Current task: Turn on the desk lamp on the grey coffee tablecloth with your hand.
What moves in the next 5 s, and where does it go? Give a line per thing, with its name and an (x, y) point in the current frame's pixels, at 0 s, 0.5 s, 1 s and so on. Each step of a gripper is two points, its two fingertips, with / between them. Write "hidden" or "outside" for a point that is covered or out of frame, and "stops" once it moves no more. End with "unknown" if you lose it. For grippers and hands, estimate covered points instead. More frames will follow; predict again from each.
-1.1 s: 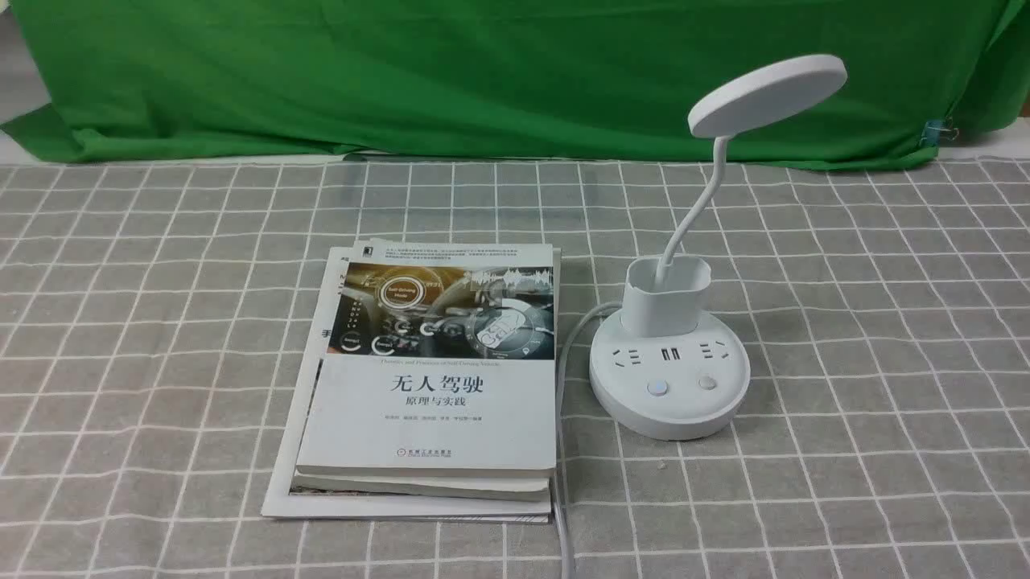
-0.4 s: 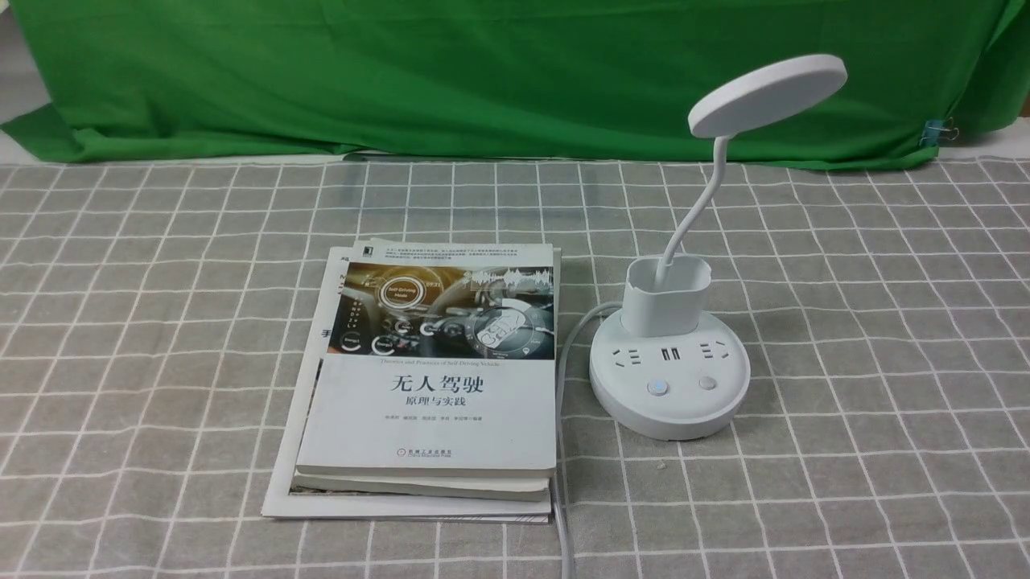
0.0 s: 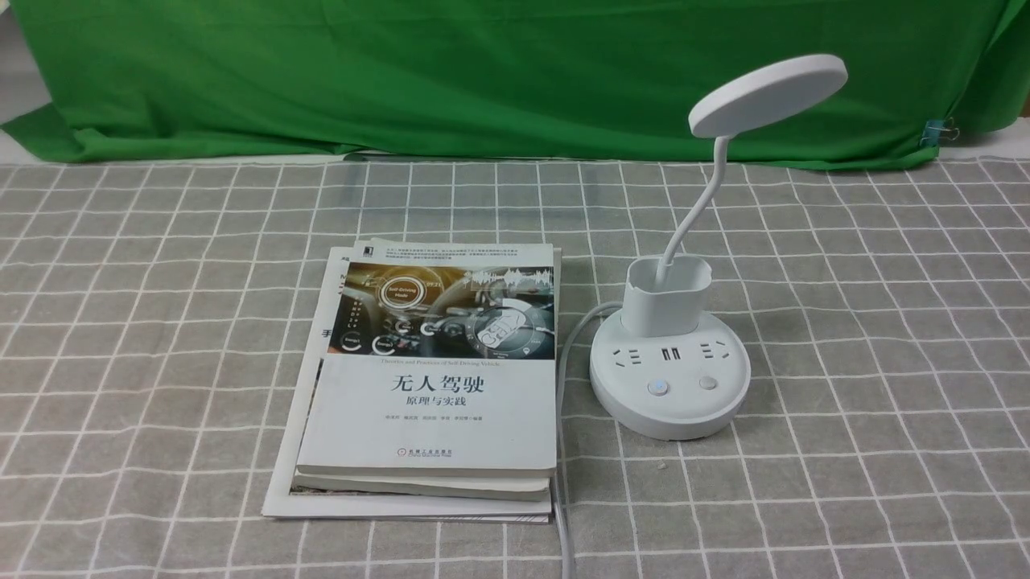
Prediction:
black robot gripper: outside outside outside (769, 385)/(762, 361) (682, 362)/(674, 341) (672, 370)/(664, 351) (766, 419)/(758, 395) (896, 463)/(887, 434) (1006, 400)/(1003, 368) outside outside

